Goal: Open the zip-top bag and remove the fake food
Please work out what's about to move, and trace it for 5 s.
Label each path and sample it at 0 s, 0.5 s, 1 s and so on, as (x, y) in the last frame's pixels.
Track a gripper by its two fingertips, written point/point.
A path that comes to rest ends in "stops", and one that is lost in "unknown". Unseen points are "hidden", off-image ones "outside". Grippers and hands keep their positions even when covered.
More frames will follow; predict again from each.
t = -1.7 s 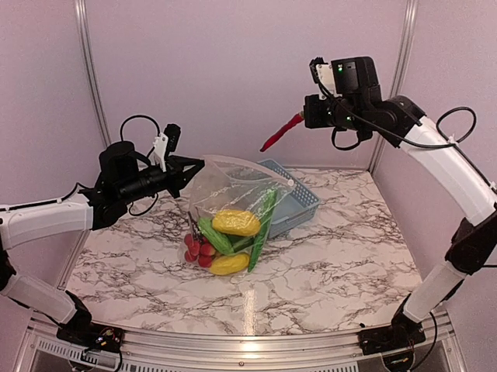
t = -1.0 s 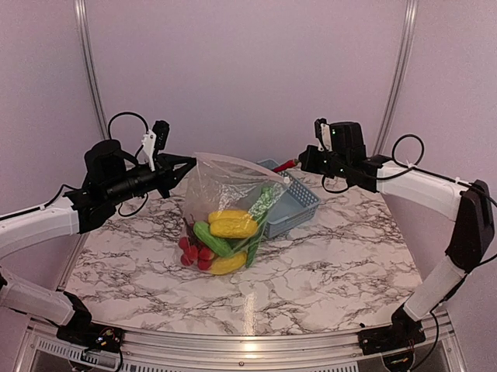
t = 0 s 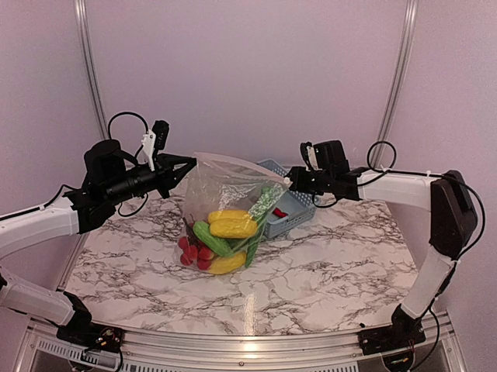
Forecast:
clear zip-top bag: (228, 212) (230, 213) (235, 215) (239, 216) (241, 218) (241, 221) (245, 228) stops
long green cucumber: (259, 227) (260, 228) (264, 231) (267, 234) (267, 234) (269, 237) (268, 249) stops
orange-yellow mango: (229, 219) (231, 220) (237, 221) (241, 223) (243, 224) (244, 227) (252, 231) (253, 230) stops
yellow corn cob: (233, 228) (235, 230) (239, 234) (241, 238) (243, 240) (245, 243) (248, 254) (248, 254) (248, 251) stops
light green gourd: (212, 239) (214, 240) (216, 241) (217, 241) (218, 242) (220, 245) (225, 252) stops
red fruit cluster: (195, 251) (196, 251) (198, 248) (200, 243) (200, 244) (201, 245) (206, 244) stops
robot's left gripper: (195, 161)/(195, 161) (196, 162)/(197, 162) (209, 165)/(209, 166) (214, 166)/(214, 166) (216, 169)/(217, 169) (220, 175)/(221, 175) (239, 192)/(239, 192) (244, 189)/(244, 189) stops
robot's right gripper: (285, 179)/(298, 182) (295, 158)/(308, 159) (287, 137)/(297, 133) (266, 163)/(269, 158) (256, 181)/(257, 179) (254, 194)/(256, 191) (269, 224)/(272, 219) (281, 225)/(288, 219) (287, 226)/(298, 218) (288, 223)/(302, 213) (290, 228)/(304, 218)

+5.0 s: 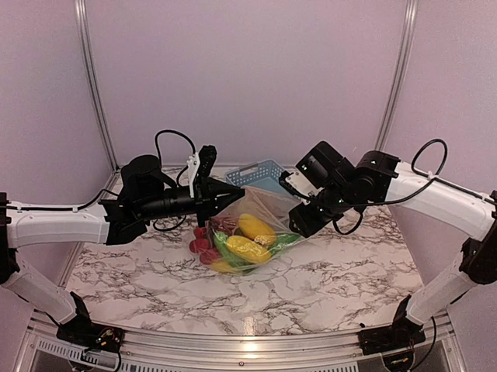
clear zip-top bag: (248, 229) (248, 229) (246, 230) (244, 229) (243, 229) (244, 231) (241, 228) (240, 222) (235, 219) (232, 218) (229, 219)
long green cucumber: (269, 250) (269, 250) (262, 254) (259, 253) (260, 252) (259, 253) (256, 249) (254, 230) (251, 195) (253, 166) (256, 137)
orange-yellow mango: (256, 229) (256, 229) (253, 229) (251, 229) (250, 229) (250, 229) (247, 226) (244, 223) (240, 222) (236, 219) (234, 218)
yellow corn cob: (248, 250) (248, 250) (242, 250) (239, 247) (239, 247) (239, 249) (235, 247) (225, 238) (218, 236) stops
yellow corn cob: (229, 263) (228, 263) (224, 264) (222, 265) (221, 265) (221, 266) (219, 266) (221, 264) stops
light green gourd: (228, 250) (228, 250) (224, 251) (223, 250) (223, 251) (223, 253) (220, 253) (213, 247) (209, 246) stops
red fruit cluster: (210, 243) (210, 243) (206, 242) (204, 241) (204, 241) (204, 243) (201, 242) (199, 240) (197, 242) stops
dark green pepper: hidden hidden (246, 246) (245, 246) (245, 246) (244, 246) (243, 245) (238, 244) (236, 242) stops
robot's left gripper: (244, 192)/(244, 193) (245, 192)/(245, 193) (245, 191)/(245, 192) (241, 189)/(241, 189) (241, 187)/(241, 187) (244, 191)/(244, 191) (235, 183)/(235, 183) (222, 179)/(223, 179) (211, 175)/(211, 175) (196, 177)/(196, 177) (188, 180)/(188, 180)
robot's right gripper: (291, 228)/(305, 218) (291, 230)/(306, 220) (281, 230)/(296, 222) (272, 223)/(286, 217) (281, 227)/(296, 224) (279, 230)/(292, 228) (276, 221)/(283, 220) (268, 202)/(275, 201) (269, 156)/(276, 155) (274, 137)/(282, 136) (279, 111)/(286, 111)

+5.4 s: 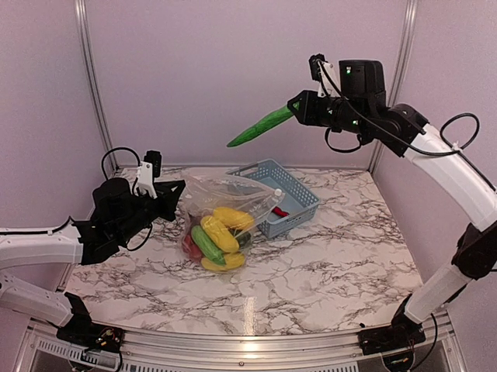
clear zip-top bag: (228, 219) (226, 219) (225, 219) (224, 219) (224, 219) (224, 219) (224, 219) (223, 220) (220, 223) (217, 226) (213, 229)
long green cucumber: (262, 126) (263, 151) (264, 170) (270, 178) (274, 188) (277, 197) stops
orange-yellow mango: (233, 218) (230, 219) (229, 219) (227, 219) (226, 219) (226, 219) (226, 219) (224, 219) (222, 219) (220, 219) (214, 221)
light green gourd: (207, 245) (206, 247) (205, 248) (205, 249) (205, 249) (205, 249) (205, 249) (206, 251) stops
red fruit cluster: (196, 243) (194, 243) (193, 244) (193, 244) (193, 244) (193, 244) (193, 244) (190, 246) (189, 249) stops
dark green pepper: (235, 239) (234, 239) (233, 239) (231, 239) (231, 239) (231, 239) (231, 239) (229, 237) (227, 236) (225, 236) (220, 236)
robot's right gripper: (289, 104)/(296, 105) (288, 136)/(294, 137) (283, 156)/(289, 158) (290, 166)/(295, 167) (283, 170)/(295, 174) (282, 169)/(300, 173) (282, 135)/(294, 136) (247, 142)/(250, 140) (226, 177)/(226, 177) (217, 194)/(218, 193) (211, 213)/(214, 209)

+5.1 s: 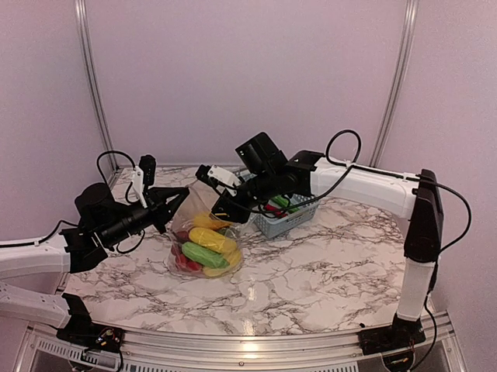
clear zip-top bag: (212, 230) (207, 234) (204, 239) (205, 239) (209, 240) (212, 241) (215, 243) (217, 241) (219, 238) (219, 239) (218, 245)
orange-yellow mango: (213, 221) (213, 225) (209, 235) (213, 232) (219, 228) (224, 227) (229, 227) (231, 229) (231, 232) (230, 235) (227, 236)
yellow corn cob: (213, 240) (209, 242) (201, 249) (201, 248) (205, 245) (207, 246) (209, 245) (208, 245) (208, 243) stops
yellow corn cob: (221, 265) (217, 267) (209, 273) (205, 275) (206, 273) (205, 273) (204, 275) (203, 275) (202, 275) (201, 275) (197, 277)
light green gourd: (205, 255) (199, 254) (189, 257) (187, 255) (191, 252) (191, 252) (193, 252) (193, 254) (194, 255) (193, 254) (190, 255)
dark green pepper: (219, 236) (218, 241) (217, 253) (219, 257) (222, 253) (223, 253) (223, 256) (223, 257) (222, 257) (221, 256) (217, 259)
robot's left gripper: (187, 190)/(188, 190) (181, 199)/(181, 199) (173, 198)/(174, 198) (180, 198)/(180, 198) (184, 201)/(184, 201) (171, 191)/(184, 192) (169, 210)/(181, 209) (181, 232)/(191, 231) (185, 236)/(191, 236) stops
robot's right gripper: (211, 218)/(214, 212) (207, 232)/(212, 223) (193, 246)/(199, 236) (190, 221)/(200, 212) (205, 227)/(215, 218) (207, 232)/(218, 223) (212, 234)/(225, 229) (214, 232)/(227, 228) (218, 219)/(231, 215) (225, 230)/(237, 224) (225, 247)/(238, 240)

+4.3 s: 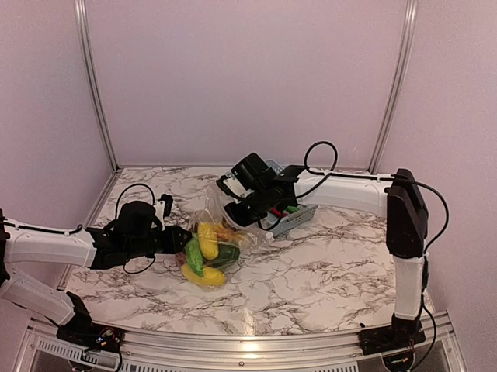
clear zip-top bag: (220, 236) (218, 242) (217, 248) (217, 240) stops
orange-yellow mango: (231, 234) (228, 236) (226, 237) (229, 228) (231, 223) (232, 220) (234, 216) (236, 215) (238, 213) (247, 198) (266, 177)
robot's right gripper: (224, 224)/(236, 219) (225, 240)/(238, 233) (224, 247)/(235, 241) (224, 230)/(235, 225) (225, 224)/(237, 220) (227, 221)/(239, 217) (230, 215)/(243, 211) (231, 217)/(243, 212) (233, 214)/(246, 209) (243, 199)/(256, 194) (265, 172)/(277, 169)

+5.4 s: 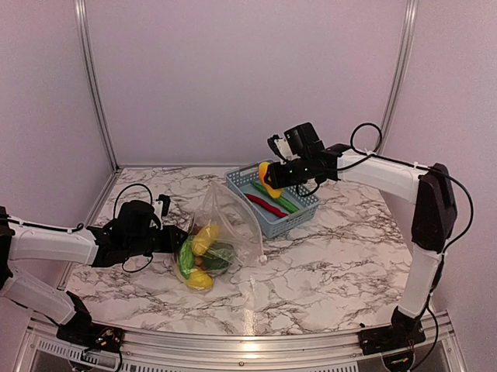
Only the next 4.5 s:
long green cucumber: (276, 198) (276, 198) (277, 196) (285, 193) (285, 193) (285, 193) (285, 193) (285, 193) hidden hidden
orange-yellow mango: (269, 180) (274, 191) (274, 195) (278, 196) (278, 195) (278, 195) hidden hidden hidden (278, 195)
robot's right gripper: (267, 179)/(278, 177) (271, 191)/(282, 189) (268, 195)/(282, 190) (270, 178)/(288, 174) (268, 162)/(277, 160) (249, 181)/(256, 179) (234, 204)/(239, 201) (221, 225)/(227, 222) (210, 230)/(220, 228) (206, 232)/(221, 232)

